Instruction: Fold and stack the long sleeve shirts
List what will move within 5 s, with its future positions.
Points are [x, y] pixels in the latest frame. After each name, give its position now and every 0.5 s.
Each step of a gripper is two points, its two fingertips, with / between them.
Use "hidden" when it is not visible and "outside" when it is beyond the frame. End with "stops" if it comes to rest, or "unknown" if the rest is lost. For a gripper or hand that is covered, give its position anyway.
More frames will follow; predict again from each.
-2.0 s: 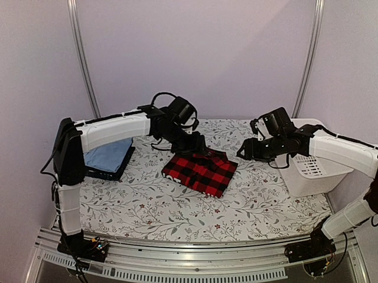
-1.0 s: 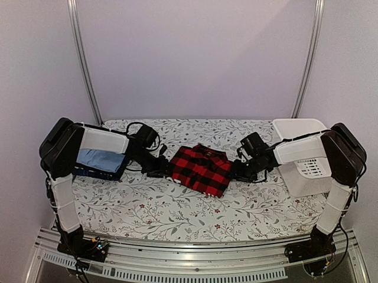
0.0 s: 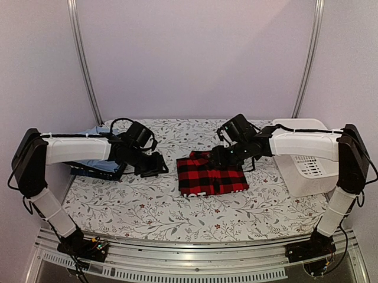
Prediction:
red and black plaid shirt: [213, 173] [213, 173] [219, 172] [235, 170] [244, 169] stops
stack of folded light blue and dark shirts: [103, 153] [103, 153] [103, 153] [103, 153] [103, 153] [103, 153] [103, 153] [103, 153] [111, 157] [132, 161] [148, 163]
robot's left gripper: [158, 174]/[168, 171] [143, 165]/[153, 162] [138, 166]/[148, 162] [136, 171]/[146, 168] [120, 178]/[130, 174] [110, 179]/[119, 173] [110, 179]/[117, 174] [114, 176]/[116, 175] [134, 172]/[135, 172] [161, 184]/[163, 184] [174, 186]/[176, 185]
robot's right gripper: [209, 162]/[222, 162] [175, 174]/[184, 174] [168, 181]/[177, 182] [189, 174]/[197, 176] [205, 170]/[214, 173] [196, 156]/[206, 158] [202, 135]/[212, 136] [212, 122]/[223, 124] [219, 123]/[231, 124] [224, 131]/[237, 131] [225, 136]/[238, 135]

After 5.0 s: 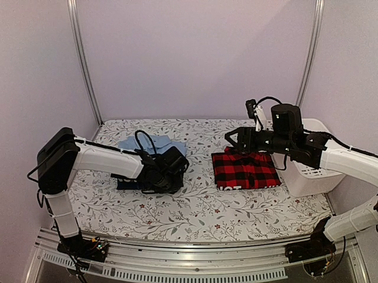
red and black plaid shirt: [245, 169] [245, 169] [245, 169] [245, 169] [239, 173] [231, 178] stops
robot's left gripper: [174, 187]/[177, 186] [194, 181]/[204, 180] [213, 190]/[222, 190] [216, 188]/[223, 189] [219, 190]/[219, 190] [198, 204]/[199, 204] [197, 193]/[204, 194] [195, 181]/[204, 181] [193, 184]/[202, 184] [199, 185]/[204, 184] [204, 183]/[204, 183]
robot's right gripper: [226, 136]/[238, 135] [229, 138]/[242, 137] [233, 140]/[247, 140] [235, 141]/[249, 141] [233, 146]/[248, 145] [235, 159]/[251, 158] [244, 172]/[260, 172] [251, 177]/[266, 178] [252, 181]/[267, 184] [248, 179]/[259, 181] [253, 181]/[254, 181]

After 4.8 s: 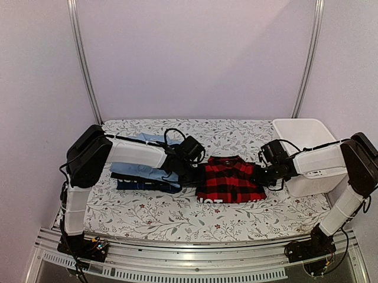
red and black plaid shirt: [230, 180] [232, 180] [234, 176] [226, 158] [179, 144] [152, 147] [148, 150] [147, 153] stops
robot's left gripper: [203, 184]/[203, 184] [205, 181]/[206, 181] [209, 173]/[209, 173] [200, 153]/[200, 153] [151, 137]/[152, 137] [125, 140]/[125, 140] [119, 144]/[119, 144] [117, 157]/[121, 156] [104, 147]/[119, 141] [127, 129]/[149, 123] [178, 132]/[201, 130]
robot's right gripper: [250, 180]/[254, 181] [254, 177]/[255, 177] [256, 171]/[257, 171] [248, 153]/[249, 153] [201, 137]/[202, 138] [174, 143]/[175, 144] [169, 146]/[170, 147] [172, 159]/[178, 161] [175, 156]/[187, 159] [193, 133]/[213, 137] [226, 125]/[248, 130]

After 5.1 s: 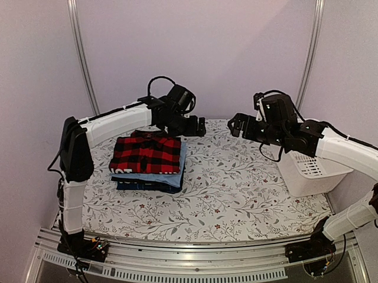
red and black plaid shirt: [146, 153] [146, 153] [146, 154] [137, 157] [109, 164] [98, 166] stops
stack of folded light blue and dark shirts: [149, 163] [149, 163] [148, 164] [139, 167] [114, 174] [105, 177] stops
robot's left gripper: [182, 133]/[205, 132] [195, 146]/[216, 147] [189, 158]/[209, 159] [175, 163]/[195, 163] [148, 170]/[169, 168] [139, 172]/[160, 170] [151, 153]/[172, 151] [159, 133]/[180, 132] [151, 119]/[172, 117] stops
robot's right gripper: [229, 124]/[251, 130] [235, 128]/[257, 133] [235, 130]/[257, 136] [234, 133]/[256, 139] [231, 138]/[253, 144] [231, 140]/[253, 145] [231, 140]/[253, 145] [232, 134]/[254, 139] [243, 114]/[264, 120] stops

